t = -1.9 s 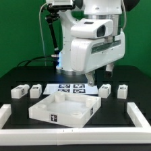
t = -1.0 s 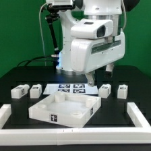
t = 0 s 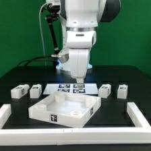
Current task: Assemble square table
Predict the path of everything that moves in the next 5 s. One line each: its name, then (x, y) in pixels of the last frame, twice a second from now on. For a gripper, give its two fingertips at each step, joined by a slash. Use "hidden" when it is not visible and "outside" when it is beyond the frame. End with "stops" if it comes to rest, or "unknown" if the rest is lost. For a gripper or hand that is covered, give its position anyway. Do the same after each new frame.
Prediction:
white square tabletop: (66, 109) (66, 109) (66, 109) (67, 110) (70, 111) (84, 114) (100, 116) (101, 116) (104, 117) stops
gripper: (80, 87)/(82, 80) (71, 95)/(76, 87) (72, 102)/(76, 94) (74, 98)/(74, 98) (74, 98)/(74, 98) (88, 101)/(89, 100) (98, 104)/(98, 103) (98, 104)/(98, 103) (98, 106)/(98, 105) (98, 108)/(98, 103) (98, 110)/(97, 100)

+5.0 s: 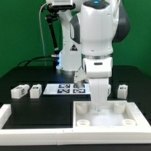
gripper: (98, 110)/(97, 100) (98, 110)/(97, 100) (108, 91)/(113, 83) (110, 87)/(122, 82) (113, 88)/(131, 85) (113, 87)/(134, 87) (111, 88)/(131, 88) (111, 88)/(131, 90) (112, 89)/(131, 91) (119, 90)/(138, 92) (117, 91)/(135, 93)

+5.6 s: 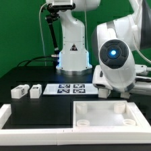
white table leg: (125, 91) (122, 82) (117, 66) (120, 66) (124, 68) (134, 70) (137, 73) (131, 77) (130, 87) (131, 98) (131, 102)
gripper: (122, 92)/(130, 93) (121, 91)/(130, 92) (112, 63)/(121, 63) (115, 63)/(124, 63) (118, 64)/(129, 63) (130, 62)/(142, 61) (127, 65)/(139, 64) (125, 66)/(137, 65) (127, 80)/(139, 78) (127, 91)/(139, 90) (123, 92)/(136, 91)

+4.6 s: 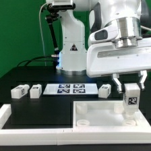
white table leg: (131, 100) (131, 103) (131, 106) (130, 108) (129, 108) (129, 108) (129, 108) (128, 108) (127, 108) (126, 108) (127, 108)
gripper: (124, 92)/(136, 91) (123, 93)/(136, 92) (124, 98)/(136, 97) (124, 100)/(136, 99) (119, 100)/(138, 99) (115, 100)/(142, 99) (113, 94)/(141, 93) (111, 96)/(138, 95) (103, 97)/(129, 97) (112, 101)/(140, 101) (117, 102)/(145, 102)

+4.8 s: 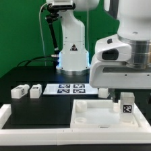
white table leg: (127, 108) (128, 108) (129, 109) (130, 109) (130, 109) (130, 110) stops
gripper: (117, 102)/(145, 102) (124, 101)/(137, 103) (123, 102)/(135, 105) (123, 102)/(135, 105) (123, 102)/(135, 105) (123, 101)/(130, 106) (119, 101)/(127, 106) (119, 101)/(142, 108) (120, 103)/(148, 106) (127, 104)/(139, 105) (125, 104)/(137, 107)

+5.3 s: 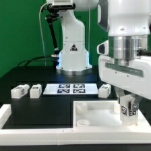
gripper: (125, 105)/(131, 108) (128, 105)/(131, 109) (122, 104)/(143, 108) (118, 106)/(147, 106) (120, 106)/(141, 106) (122, 105)/(133, 107) (125, 104)/(127, 108) (127, 103)/(127, 108) (122, 104)/(138, 113) (119, 105)/(145, 110) (124, 107)/(140, 110)

